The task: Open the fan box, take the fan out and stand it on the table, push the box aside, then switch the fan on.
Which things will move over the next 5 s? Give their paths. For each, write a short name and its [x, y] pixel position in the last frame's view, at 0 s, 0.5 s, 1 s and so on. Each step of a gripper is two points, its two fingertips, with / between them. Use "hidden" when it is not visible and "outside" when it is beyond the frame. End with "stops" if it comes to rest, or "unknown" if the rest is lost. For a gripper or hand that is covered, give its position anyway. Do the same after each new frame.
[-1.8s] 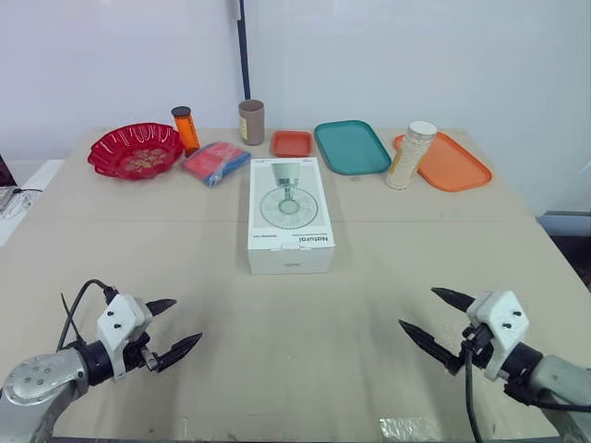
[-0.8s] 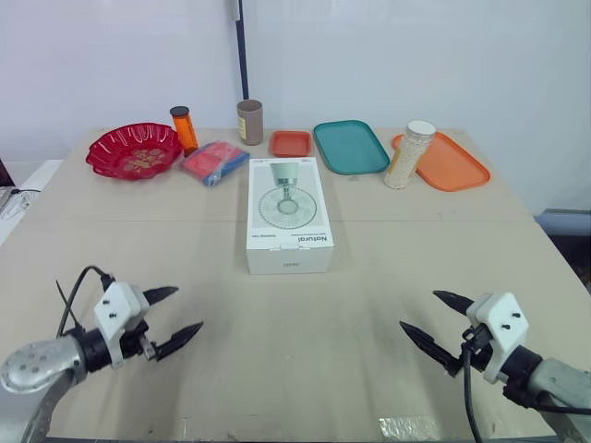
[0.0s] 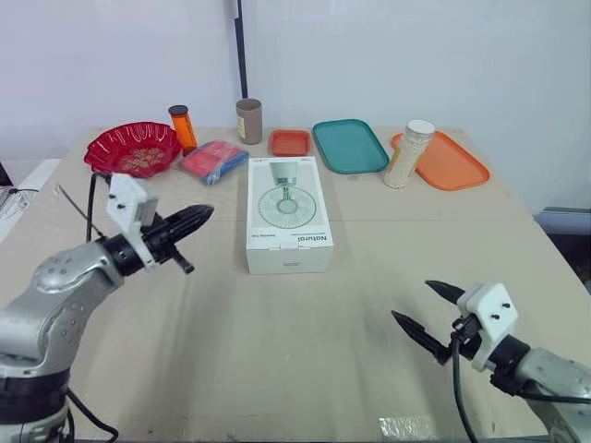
left gripper: [211, 207]/[213, 209] [244, 210]/[246, 213] [270, 212]/[272, 215] [270, 213]/[272, 216] [270, 214]/[272, 217] [270, 215]/[272, 218] [270, 216]/[272, 219] [271, 217]/[273, 220] stops
right gripper: [425, 281]/[392, 311] [417, 278]/[383, 307] [403, 271]/[371, 300] [371, 249]/[341, 282] [338, 227]/[312, 264] [322, 217]/[297, 254] [317, 215]/[291, 250] [315, 210]/[289, 244] [322, 202]/[294, 234] [330, 215]/[305, 249] [332, 255]/[314, 296]

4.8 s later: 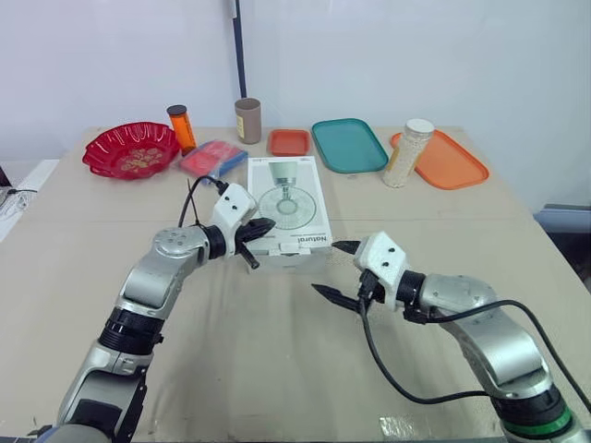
white cardboard fan box: [288, 218] [289, 227] [289, 234] stops
left gripper: [273, 221]/[275, 223] [273, 221]/[275, 223] [273, 220]/[275, 223] [272, 219]/[274, 222] [265, 212]/[267, 215] [249, 198]/[251, 201] [243, 204]/[245, 207] [243, 205]/[245, 207] [251, 201]/[253, 204] [274, 218]/[276, 220] [274, 217]/[276, 220]
right gripper: [331, 244]/[311, 284] [332, 273]/[318, 315] [337, 285]/[323, 324] [338, 263]/[316, 292] [331, 257]/[307, 286] [333, 255]/[305, 288] [325, 238]/[299, 268] [317, 223]/[292, 247] [315, 217]/[288, 237] [311, 223]/[290, 244] [303, 241]/[293, 257]

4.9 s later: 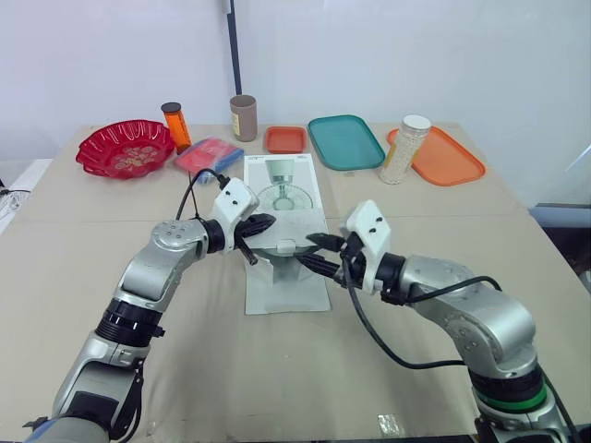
left gripper: [274, 217]/[276, 220] [275, 217]/[277, 220] [281, 219]/[283, 221] [282, 220]/[284, 222] [283, 220]/[285, 223] [281, 220]/[283, 223] [278, 219]/[280, 221] [273, 216]/[275, 219] [263, 205]/[265, 208] [273, 246]/[275, 248] [269, 249]/[270, 252]
right gripper: [306, 236]/[295, 256] [290, 258]/[288, 261] [299, 259]/[297, 262] [319, 254]/[317, 257] [340, 248]/[338, 251] [336, 238]/[334, 241] [326, 227]/[324, 230] [315, 223]/[313, 226] [304, 227]/[302, 230] [292, 228]/[290, 231] [290, 228]/[288, 231]

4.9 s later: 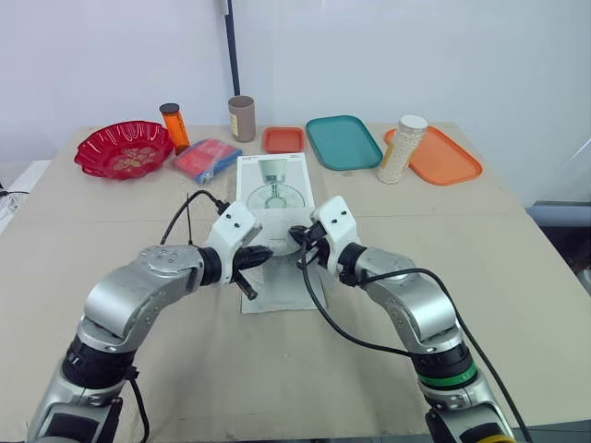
left gripper: [271, 250]/[272, 253] [261, 245]/[263, 247] [251, 239]/[253, 242] [241, 234]/[243, 236] [234, 239]/[236, 241] [227, 244]/[229, 246] [228, 258]/[239, 262] [234, 276]/[259, 283] [239, 280]/[269, 283] [250, 266]/[279, 261] [252, 266]/[276, 258]

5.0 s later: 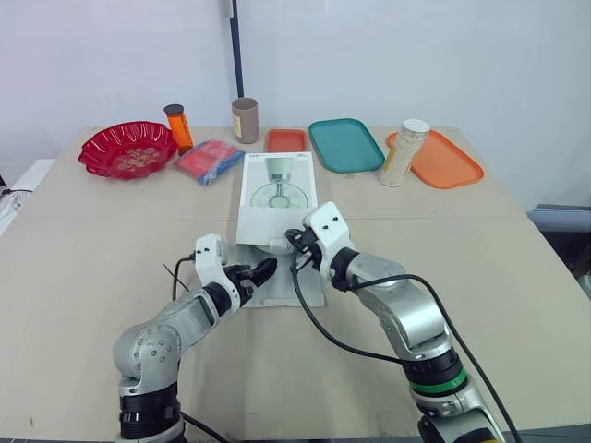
left gripper: [252, 266]/[276, 258] [253, 263]/[277, 256] [251, 259]/[275, 250] [249, 254]/[273, 245] [251, 255]/[275, 246] [256, 248]/[278, 238] [257, 253]/[277, 242] [256, 259]/[274, 247] [256, 256]/[273, 244] [256, 255]/[272, 243] [259, 252]/[274, 241]

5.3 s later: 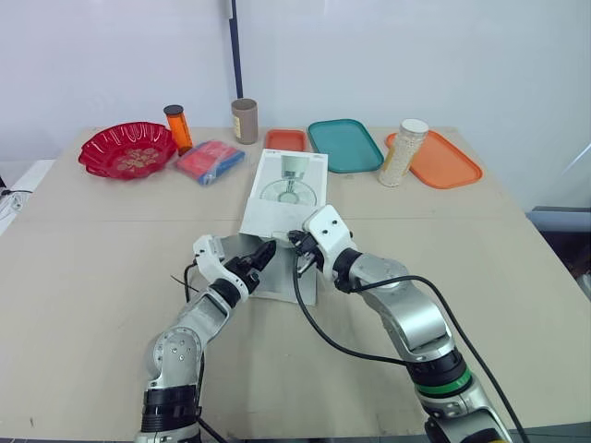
right gripper: [289, 233]/[287, 235] [290, 233]/[288, 235] [290, 233]/[288, 236] [289, 234]/[287, 237] [289, 235]/[287, 237] [288, 235]/[287, 238] [288, 235]/[286, 238] [288, 235]/[286, 238] [291, 233]/[290, 236] [298, 226]/[296, 229] [304, 217]/[302, 220]

